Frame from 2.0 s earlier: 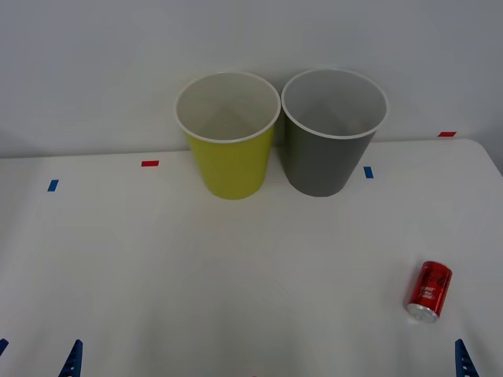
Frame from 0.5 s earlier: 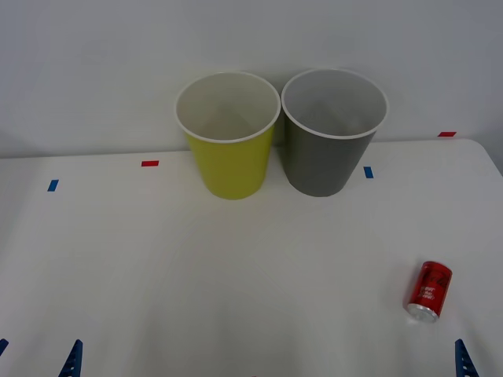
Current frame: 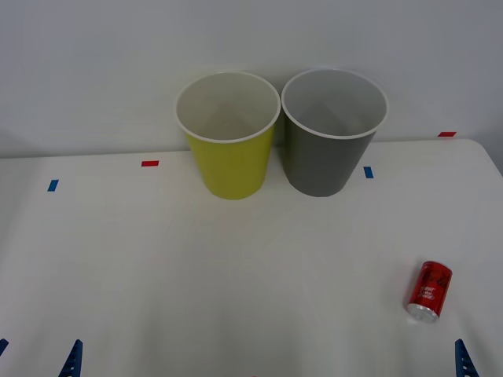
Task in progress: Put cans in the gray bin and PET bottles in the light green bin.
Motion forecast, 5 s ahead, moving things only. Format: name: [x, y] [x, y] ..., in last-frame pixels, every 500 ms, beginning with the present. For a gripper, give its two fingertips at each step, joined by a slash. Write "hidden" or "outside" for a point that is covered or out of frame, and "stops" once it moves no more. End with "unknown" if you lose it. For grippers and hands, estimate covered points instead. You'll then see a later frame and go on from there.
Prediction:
robot's right gripper: [463, 346]/outside [463, 346]/outside [463, 346]/outside [456, 339]/outside [452, 322]/outside [457, 302]/outside [445, 277]/[499, 300] [448, 267]/[501, 294] [448, 269]/outside [427, 268]/[475, 298] [416, 266]/[461, 294]

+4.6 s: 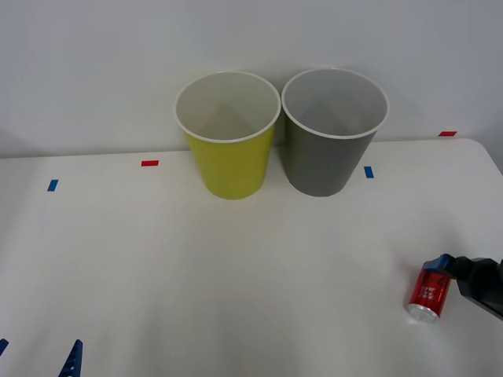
red soda can: [429, 291] [429, 291] [429, 291] [429, 291] [430, 291] [431, 290] [433, 282] [439, 264] [448, 254] [432, 226] [419, 182]
robot's right gripper: [427, 268]/[475, 298] [413, 264]/[458, 293] [404, 266]/[449, 293] [399, 275]/[446, 299] [403, 279]/[445, 299] [419, 286]/[425, 289] [422, 280]/[424, 281] [427, 258]/[429, 258] [435, 243]/[438, 243] [413, 215]/[416, 214] [412, 181]/[415, 180]

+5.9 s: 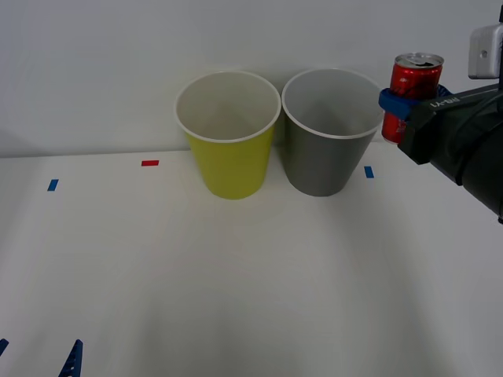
red soda can: [410, 98] [403, 65] [389, 56] [377, 48] [366, 45] [356, 42] hidden hidden hidden hidden hidden
robot's right gripper: [395, 87]/[398, 86] [386, 53]/[389, 53] [375, 47]/[378, 46] [363, 36]/[365, 36] [350, 29]/[352, 28] [341, 31]/[343, 30] [319, 41]/[364, 26] [317, 45]/[368, 27] [337, 56]/[391, 41] [382, 107]/[440, 99] [401, 146]/[462, 140]

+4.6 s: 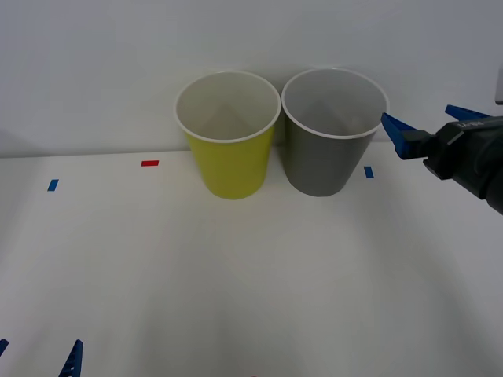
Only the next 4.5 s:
robot's right gripper: [388, 118]/[447, 111] [402, 145]/[463, 139] [402, 173]/[459, 169] [412, 210]/[471, 212] [422, 236]/[483, 237] [410, 271]/[472, 267] [406, 310]/[470, 308] [408, 332]/[473, 333] [412, 336]/[476, 339] [412, 336]/[476, 339]

